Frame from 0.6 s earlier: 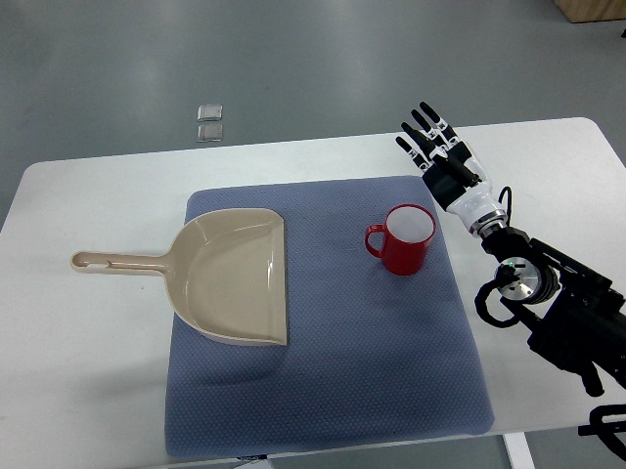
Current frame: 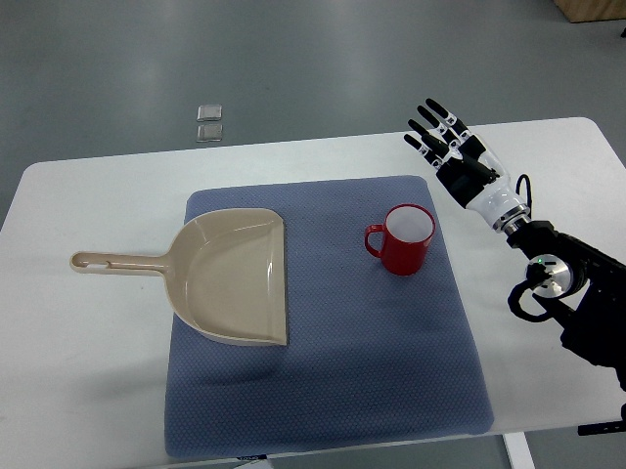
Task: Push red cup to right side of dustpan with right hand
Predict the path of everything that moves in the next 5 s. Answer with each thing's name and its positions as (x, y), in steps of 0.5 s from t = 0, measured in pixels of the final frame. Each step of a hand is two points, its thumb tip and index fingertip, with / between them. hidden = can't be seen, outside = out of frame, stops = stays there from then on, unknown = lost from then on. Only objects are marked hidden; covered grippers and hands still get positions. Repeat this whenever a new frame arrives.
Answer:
red cup: (404, 239) (404, 239) (404, 239) (402, 240) (399, 240) (397, 240) (402, 240) (402, 240) (397, 243) (384, 246) (364, 249)
right robot hand: (440, 152)/(428, 100) (445, 186)/(431, 132) (449, 219)/(434, 164) (442, 237)/(427, 182) (428, 245)/(415, 191) (414, 253)/(402, 200) (410, 248)/(398, 195) (398, 248)/(388, 195) (385, 254)/(377, 202) (368, 261)/(362, 208) (345, 263)/(341, 209)

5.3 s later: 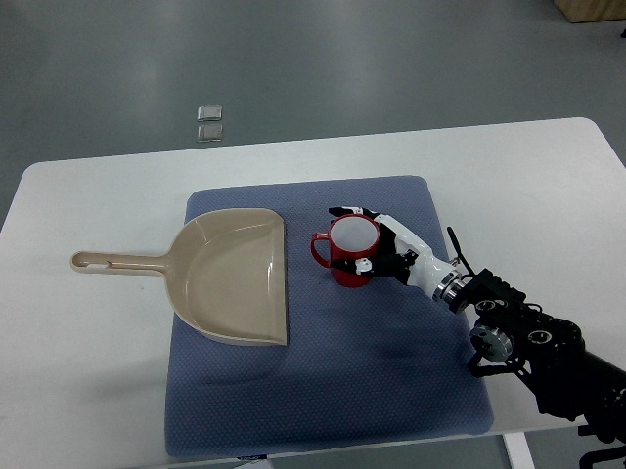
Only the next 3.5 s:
red cup: (350, 251) (335, 255) (325, 258) (321, 261) stops
right robot hand: (331, 264)/(329, 210) (316, 270)/(313, 215) (307, 273)/(302, 217) (303, 276)/(297, 220) (299, 278)/(293, 221) (297, 269)/(292, 212) (297, 246)/(293, 190) (376, 181)/(365, 126)

